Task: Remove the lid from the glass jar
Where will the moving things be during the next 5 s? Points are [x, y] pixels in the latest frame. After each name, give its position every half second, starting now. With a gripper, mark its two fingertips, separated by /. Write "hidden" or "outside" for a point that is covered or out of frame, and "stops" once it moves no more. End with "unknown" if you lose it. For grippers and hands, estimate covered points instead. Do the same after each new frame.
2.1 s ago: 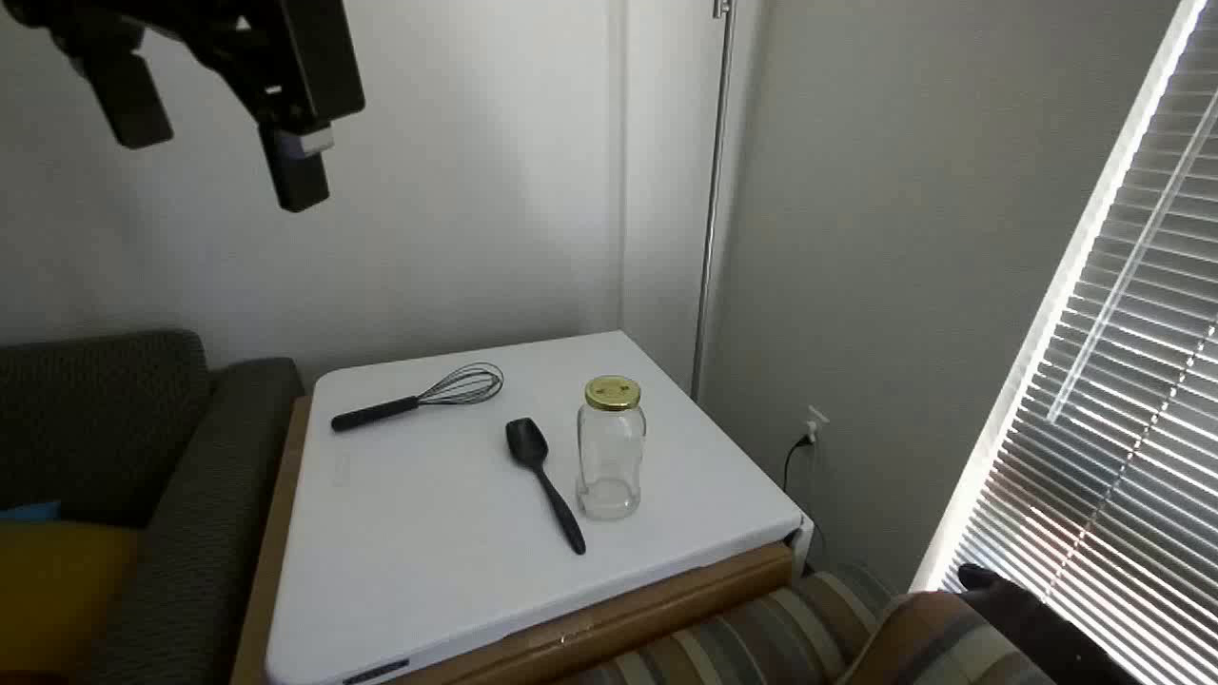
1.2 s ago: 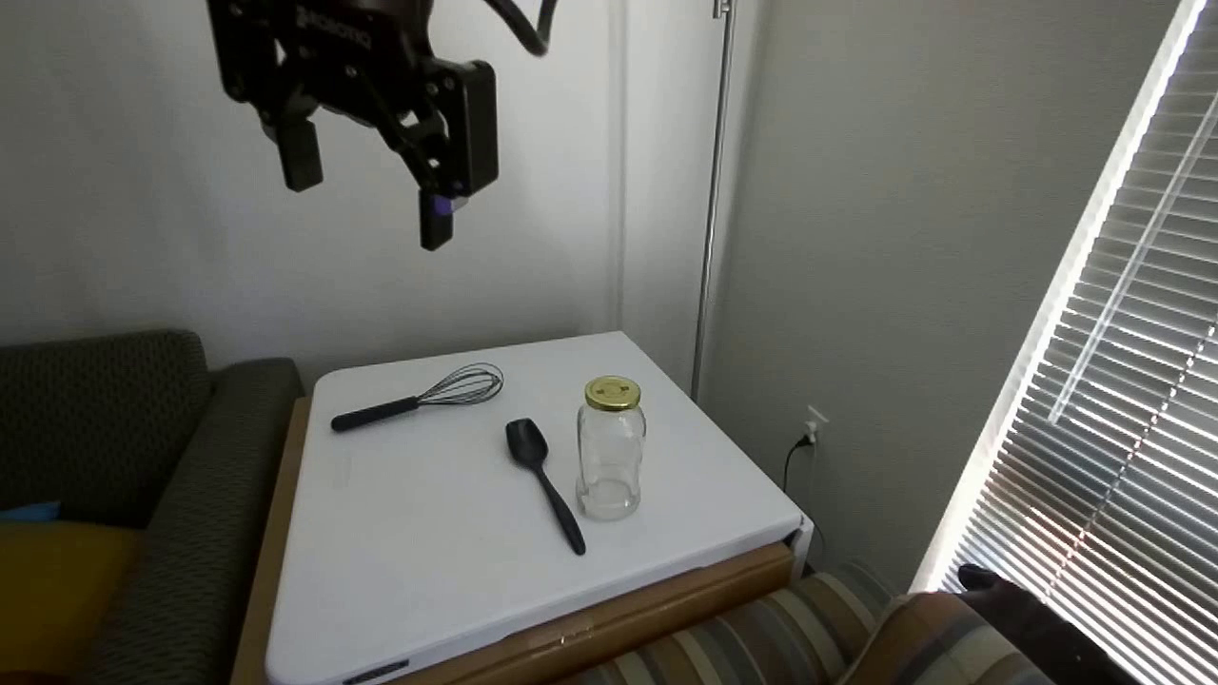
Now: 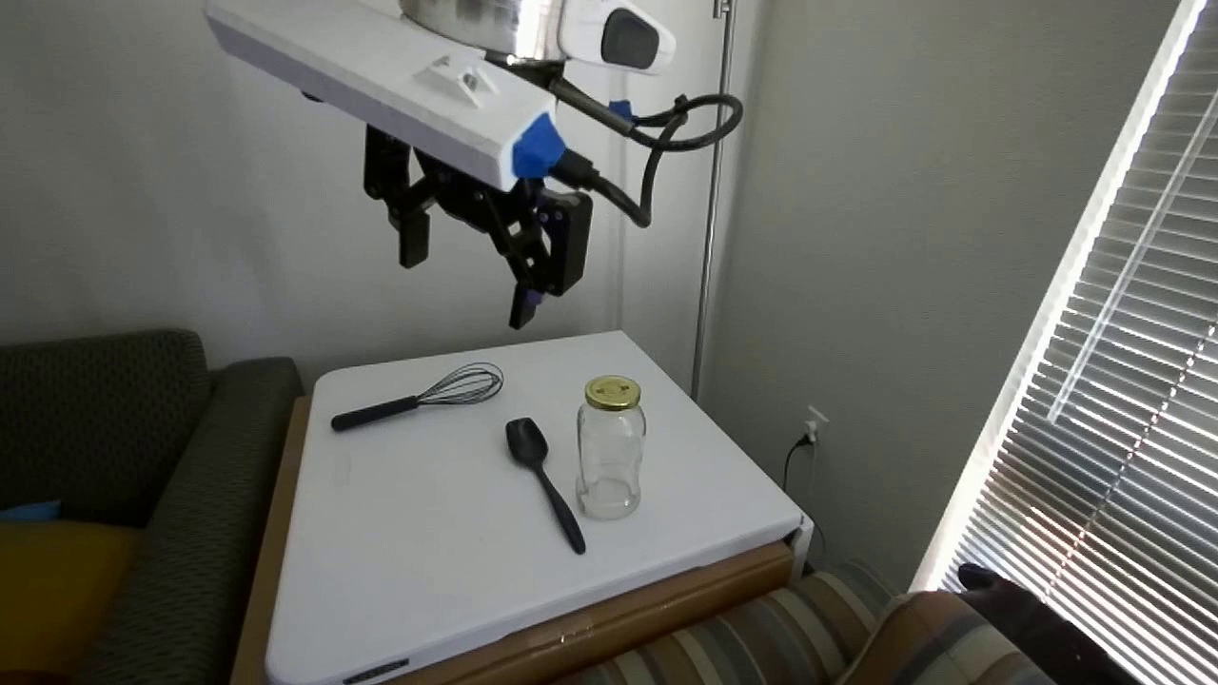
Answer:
gripper: [520, 319]/[420, 267] [574, 317]/[483, 292] [638, 340]/[557, 323] [645, 335]/[563, 318] [615, 345]/[530, 335] [602, 369]/[517, 364] [641, 386]/[562, 378] [645, 373]/[571, 360] [635, 372]/[564, 354] [636, 393]/[568, 374] [646, 389]/[579, 371]

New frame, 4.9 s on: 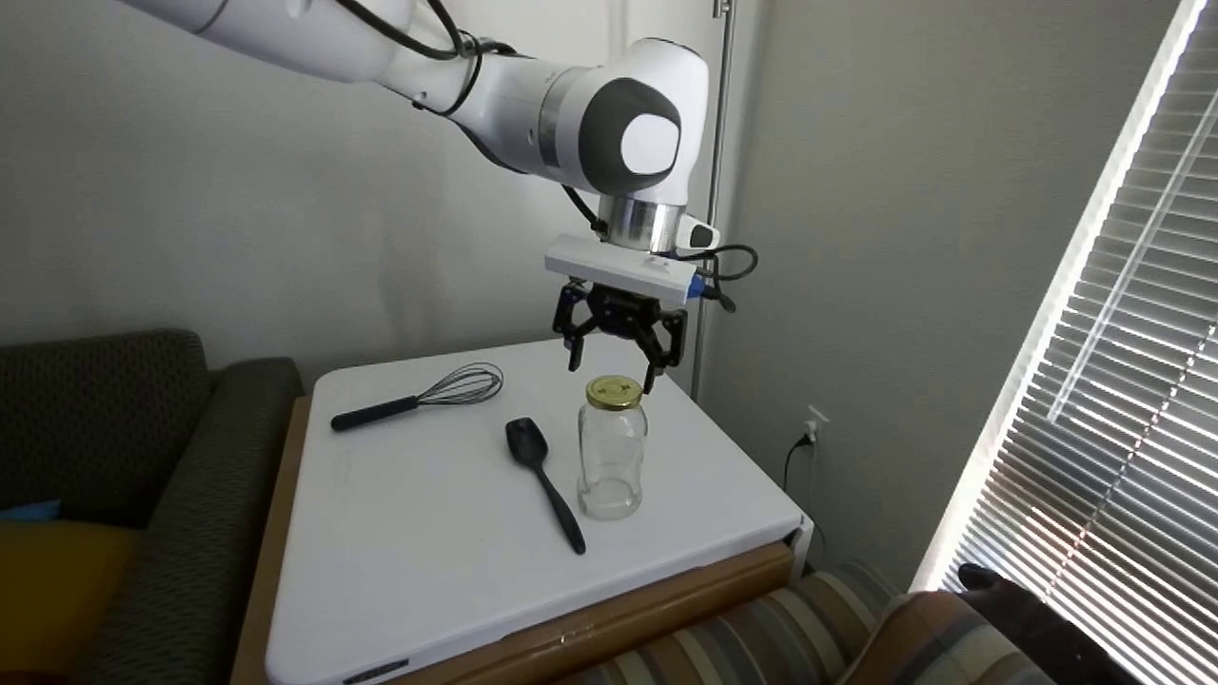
gold metal jar lid: [613, 392] [613, 392] [613, 392] [614, 383] [614, 375] [587, 345] [543, 331] [503, 359] [463, 387] [434, 418] [419, 439]
gripper: [645, 390]/[578, 371] [650, 395]/[583, 375] [648, 408]/[582, 388] [642, 407]/[591, 392] [639, 396]/[589, 383] [634, 348]/[581, 343] [541, 333]/[491, 331] [476, 374]/[426, 371] [468, 408]/[421, 402] [463, 421]/[421, 414] [442, 451]/[402, 444]

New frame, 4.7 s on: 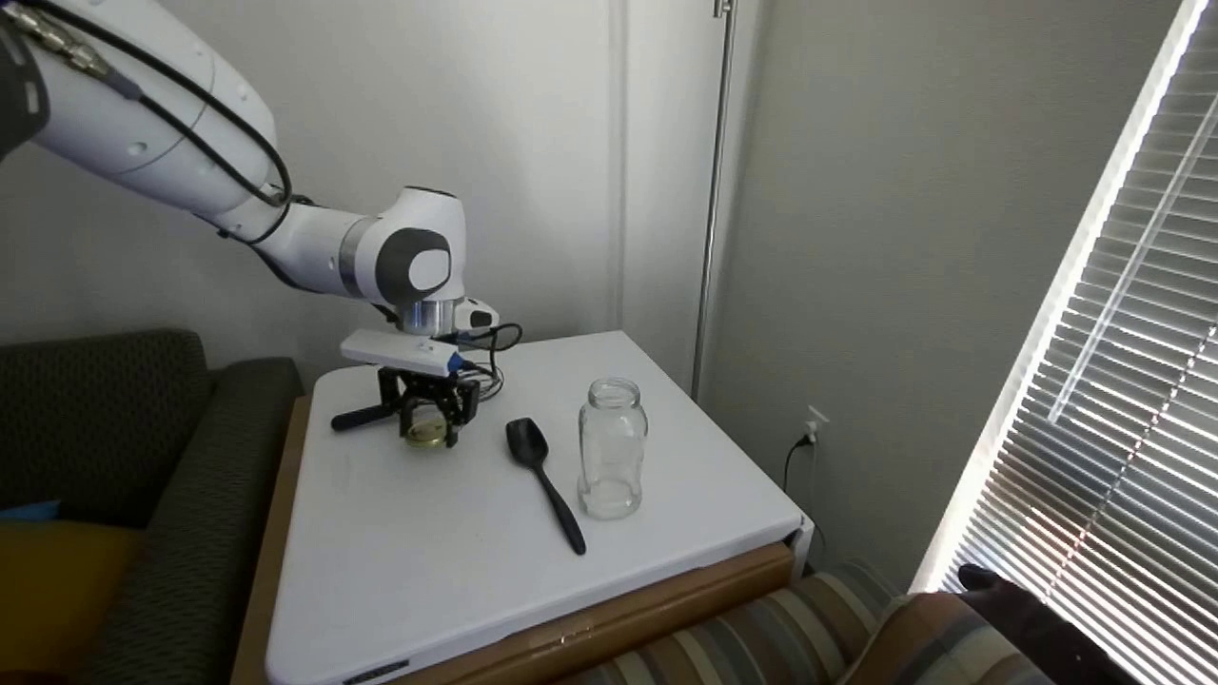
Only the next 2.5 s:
gold metal jar lid: [426, 434] [412, 444] [396, 447] stops
gripper: [452, 440]/[411, 433] [437, 451]/[397, 444] [419, 454]/[368, 443] [472, 417]/[422, 409] [590, 318]/[535, 315] [575, 258]/[513, 247]

